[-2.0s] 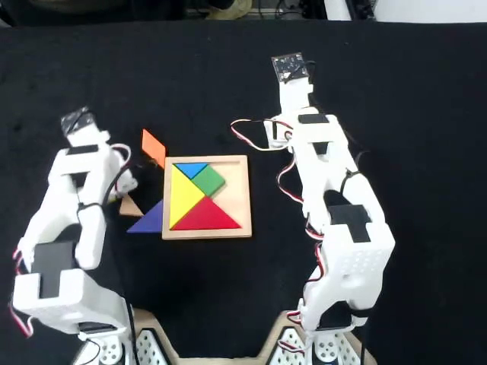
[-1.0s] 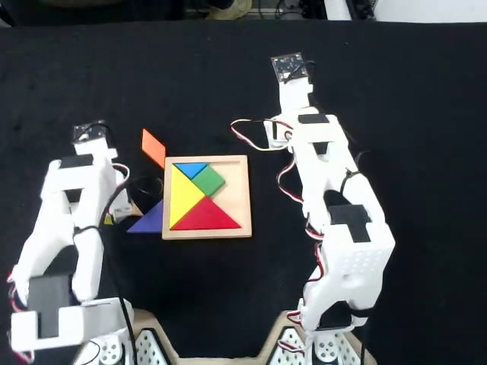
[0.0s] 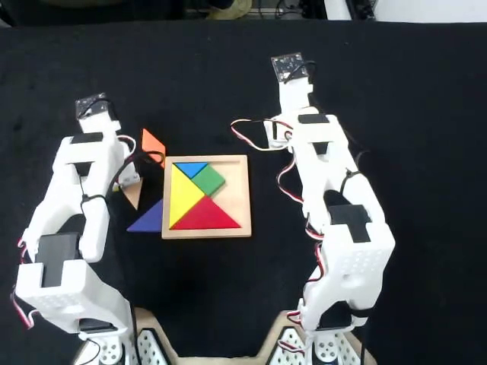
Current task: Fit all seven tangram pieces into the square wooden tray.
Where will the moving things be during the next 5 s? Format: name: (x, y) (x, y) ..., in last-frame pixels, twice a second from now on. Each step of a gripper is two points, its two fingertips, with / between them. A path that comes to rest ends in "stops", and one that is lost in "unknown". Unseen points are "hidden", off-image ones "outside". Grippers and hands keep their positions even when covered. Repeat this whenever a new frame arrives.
small tan triangle: (133, 192) (132, 195) (132, 196) (133, 196) (134, 195) (141, 194) (166, 192) (192, 191) (214, 191) (219, 195) (219, 196)
left gripper: (115, 191)/(132, 183) (123, 195)/(142, 187) (121, 196)/(140, 185) (121, 196)/(140, 185) (121, 197)/(141, 187) (127, 197)/(148, 188) (154, 197)/(174, 187) (180, 196)/(200, 187) (203, 197)/(222, 187) (207, 200)/(226, 191) (207, 200)/(227, 191)
right gripper: (298, 157)/(306, 155) (298, 157)/(306, 155) (298, 157)/(306, 155) (298, 157)/(306, 155) (298, 157)/(306, 155) (300, 156)/(308, 155) (311, 155)/(319, 154) (322, 153)/(329, 153) (330, 152)/(338, 153) stops

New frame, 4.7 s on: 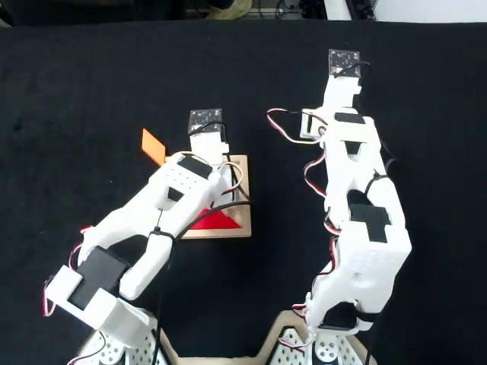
left gripper: (208, 202)/(228, 192) (206, 199)/(227, 190) (204, 197)/(230, 185) (201, 196)/(232, 182) (195, 194)/(218, 185) (193, 193)/(210, 188) (194, 194)/(211, 189) (195, 195)/(213, 189) (155, 181)/(180, 166) (99, 195)/(117, 172) (72, 213)/(83, 191)
right gripper: (330, 152)/(338, 153) (330, 152)/(338, 153) (330, 152)/(338, 153) (330, 152)/(338, 153) (330, 152)/(338, 153) (330, 152)/(338, 153) (330, 152)/(338, 153) (330, 152)/(338, 153) (305, 162)/(312, 161) (270, 183)/(277, 180) (242, 198)/(249, 193)

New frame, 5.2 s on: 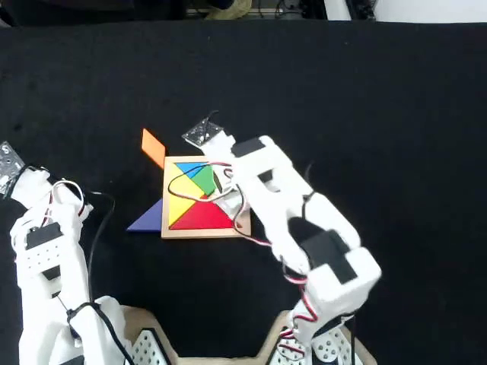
orange parallelogram: (154, 148) (154, 148) (154, 148) (154, 148) (154, 148) (154, 149) (143, 151) (136, 151) (135, 152) (135, 152) (140, 150)
left gripper: (70, 216)/(81, 196) (70, 216)/(81, 196) (76, 214)/(87, 195) (96, 192)/(113, 175) (117, 169)/(139, 155) (134, 156)/(154, 134) (131, 159)/(150, 135) (121, 157)/(137, 136) (120, 157)/(136, 133) (121, 157)/(139, 130) (122, 158)/(142, 123)
right gripper: (234, 201)/(240, 196) (228, 195)/(234, 190) (257, 179)/(264, 176) (269, 179)/(276, 176) (281, 179)/(289, 176) (286, 179)/(294, 176) stops

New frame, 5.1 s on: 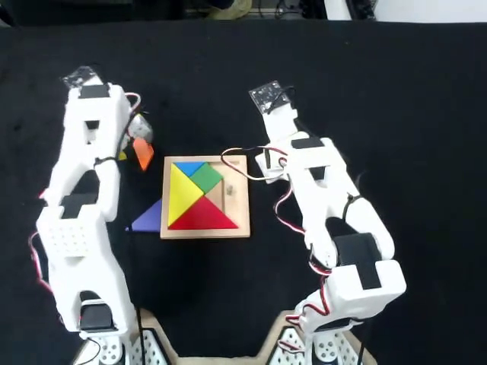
orange parallelogram: (142, 150) (142, 150) (139, 149) (150, 145) (160, 141) (157, 143) (153, 148) (188, 160) (215, 202) (225, 204) (232, 206)
left gripper: (123, 158)/(142, 122) (122, 160)/(142, 125) (124, 161)/(142, 130) (136, 154)/(155, 129) (148, 147)/(167, 128) (145, 150)/(164, 132) (142, 153)/(158, 136) (176, 164)/(197, 148) (203, 204)/(227, 192) (213, 205)/(235, 193) (218, 205)/(240, 194)
right gripper: (286, 179)/(294, 176) (286, 179)/(294, 176) (286, 179)/(294, 176) (286, 179)/(294, 176) (286, 179)/(294, 176) (286, 179)/(294, 176) (286, 179)/(294, 176) (312, 179)/(320, 178) stops

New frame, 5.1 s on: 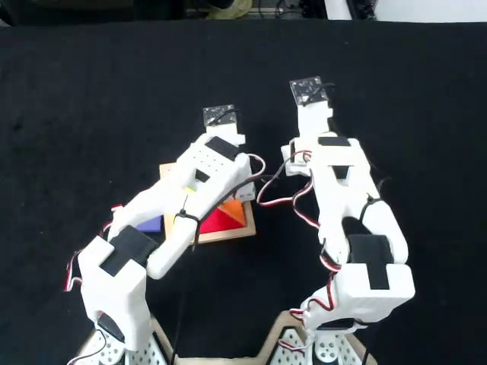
left gripper: (218, 205)/(240, 194) (224, 208)/(244, 198) (228, 207)/(248, 196) (226, 194)/(250, 179) (177, 193)/(207, 170) (93, 222)/(120, 192) (100, 230)/(125, 201) (105, 232)/(131, 203) (106, 232)/(132, 204) (107, 233)/(132, 205) (120, 227)/(148, 216)
right gripper: (312, 179)/(320, 178) (312, 179)/(320, 178) (312, 179)/(320, 178) (321, 176)/(329, 175) (304, 190)/(311, 188) (248, 221)/(255, 217) (243, 215)/(250, 211) (243, 213)/(250, 208) (241, 210)/(248, 205) (251, 206)/(258, 202) (272, 204)/(280, 200)

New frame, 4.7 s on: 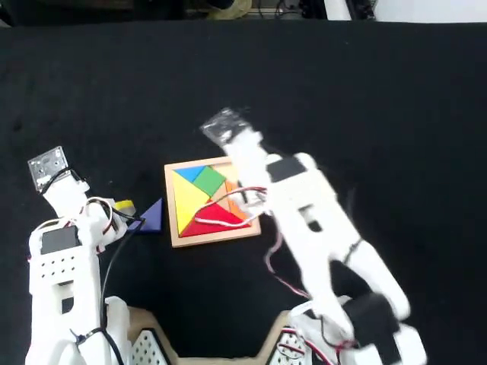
purple triangle: (149, 220) (149, 220) (149, 220) (150, 219) (147, 217) (128, 214) (113, 217) (115, 220) (117, 222) stops
left gripper: (107, 233)/(132, 205) (129, 224)/(158, 223) (131, 217)/(158, 214) (131, 213)/(153, 205) (137, 211)/(163, 208) (116, 202)/(141, 194) (85, 204)/(107, 191) (94, 213)/(119, 191) (102, 221)/(130, 192) (108, 228)/(138, 193) (106, 229)/(133, 194)
right gripper: (262, 205)/(269, 202) (280, 203)/(287, 200) stops

